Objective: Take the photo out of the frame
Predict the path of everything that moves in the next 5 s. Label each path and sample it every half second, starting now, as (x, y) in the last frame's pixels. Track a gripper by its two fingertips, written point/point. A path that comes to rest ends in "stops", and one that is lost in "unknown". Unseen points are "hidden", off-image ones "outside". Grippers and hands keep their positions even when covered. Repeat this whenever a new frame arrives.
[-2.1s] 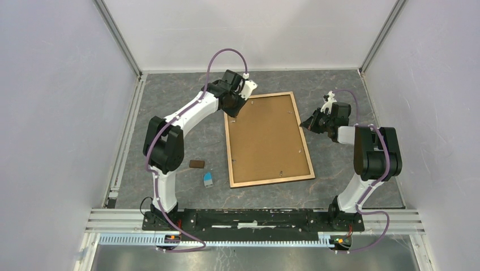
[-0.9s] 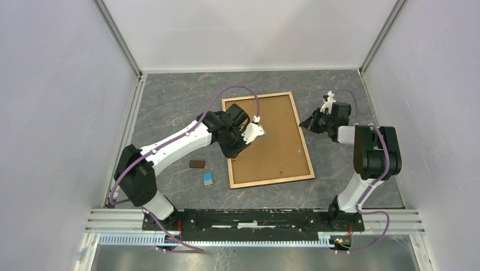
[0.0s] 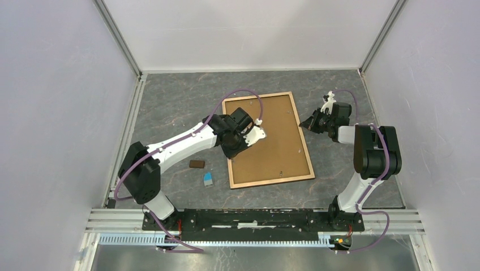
robot's left gripper: (232, 153)/(233, 155) (231, 151)/(232, 154) (236, 149)/(237, 152) (238, 145)/(239, 148) (234, 151)/(234, 154) (234, 153)/(235, 156) (234, 150)/(235, 153) (236, 149)/(237, 151) (238, 150)/(239, 153) (232, 148)/(233, 151) (233, 152)/(234, 155)

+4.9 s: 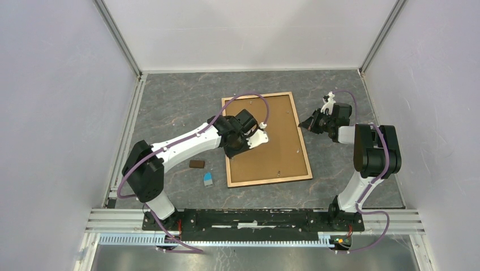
robot's left gripper: (233, 152)/(234, 155) (234, 152)/(234, 155) (236, 150)/(237, 152) (236, 150)/(236, 152) (236, 151)/(236, 154) (236, 152)/(237, 155) (238, 153)/(239, 156) (242, 156)/(243, 158) (232, 140)/(234, 142) stops
robot's right gripper: (300, 126)/(300, 126) (300, 126)/(300, 126) (300, 126)/(300, 126) (300, 126)/(300, 126) (300, 126)/(300, 126) (300, 126)/(300, 126) (300, 126)/(300, 126) (300, 125)/(300, 125) (296, 127)/(307, 124) (260, 148)/(261, 134) (237, 154)/(237, 153)

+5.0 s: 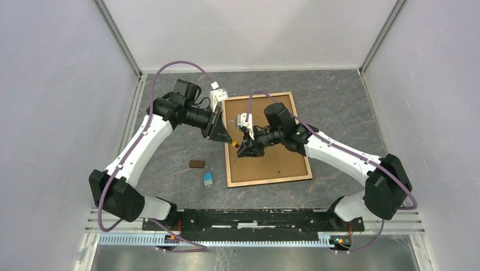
orange-handled screwdriver: (233, 142) (227, 124) (221, 111) (217, 113) (195, 116) (176, 125) (175, 131) stops
robot's left gripper: (231, 139)/(232, 141) (212, 117)/(219, 120) (214, 107)/(218, 108) (218, 108)/(219, 108) (200, 103)/(201, 103) (177, 122)/(177, 122) (177, 130)/(178, 130) (175, 131)/(182, 133) (173, 131)/(184, 133) (169, 127)/(186, 131) (172, 102)/(191, 109)
robot's right gripper: (237, 154)/(237, 153) (230, 136)/(230, 136) (219, 127)/(219, 127) (215, 131)/(215, 131) (244, 130)/(249, 119) (273, 141)/(281, 128) (280, 140)/(289, 128) (280, 141)/(289, 129) (280, 140)/(289, 129) (281, 140)/(290, 128) (290, 128)/(304, 112)

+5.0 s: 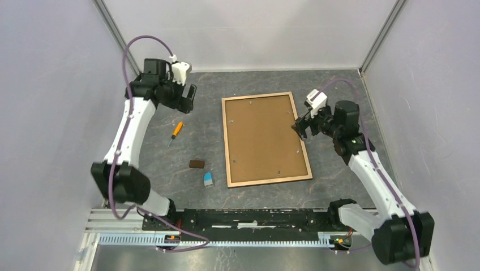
picture frame with photo: (264, 139) (264, 139) (264, 139) (264, 139) (265, 139) (265, 139) (265, 138) (265, 137) (264, 138) (263, 137) (269, 128)
robot's left gripper: (172, 100)/(191, 108) (226, 142)/(234, 160) (251, 171)/(253, 189) (262, 177)/(264, 190) (262, 181)/(262, 184) (265, 180)/(265, 180) (264, 178)/(264, 178) (264, 177)/(264, 177) (261, 179)/(261, 179) (259, 174)/(260, 182) (252, 138)/(261, 158)
robot's right gripper: (292, 125)/(308, 110) (301, 138)/(317, 126) (310, 147)/(324, 142) (309, 150)/(321, 147) (308, 151)/(320, 149) (306, 154)/(316, 153) (300, 157)/(304, 161) (296, 162)/(297, 166) (292, 165)/(292, 169) (291, 168)/(291, 170) (295, 160)/(296, 161)

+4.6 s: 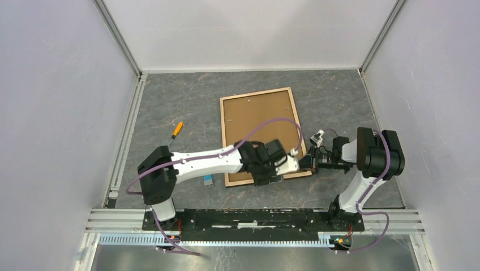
picture frame with photo: (263, 137) (271, 124) (283, 104) (299, 62) (280, 78) (269, 106) (266, 126) (265, 130) stops
robot's left gripper: (260, 165)/(263, 181) (246, 133)/(256, 153) (228, 123)/(242, 138) (211, 110)/(228, 122) (192, 97)/(212, 107) (177, 94)/(198, 99) (181, 103)/(201, 108) (183, 109)/(202, 113) (190, 114)/(208, 117) (196, 113)/(213, 116) (200, 115)/(216, 117)
robot's right gripper: (291, 167)/(291, 168) (297, 157)/(298, 158) (311, 133)/(314, 133) (335, 93)/(339, 91) (319, 102)/(322, 97) (304, 132)/(306, 127) (304, 158)/(304, 153) (298, 165)/(300, 148) (293, 174)/(293, 154) (291, 181)/(288, 160) (289, 179)/(290, 158)

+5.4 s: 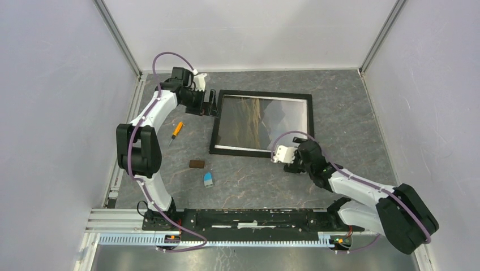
picture frame with photo: (262, 125) (268, 119) (269, 119) (270, 120) (277, 131) (278, 133) (273, 129) (270, 130) stops
robot's left gripper: (204, 114)/(219, 116) (209, 90)/(223, 93) (219, 87)/(232, 89) (226, 94)/(239, 97) (225, 116)/(237, 118) (228, 138)/(240, 141) (234, 155)/(244, 159) (231, 162)/(241, 166) (221, 151)/(234, 160) (248, 147)/(254, 166) (265, 158)/(268, 173)
robot's right gripper: (299, 161)/(305, 142) (318, 144)/(328, 126) (317, 144)/(333, 135) (316, 153)/(327, 155) (313, 150)/(322, 155) (310, 141)/(318, 146) (297, 122)/(310, 121) (292, 126)/(305, 123) (298, 133)/(311, 131) (306, 144)/(318, 143) (308, 144)/(319, 141)

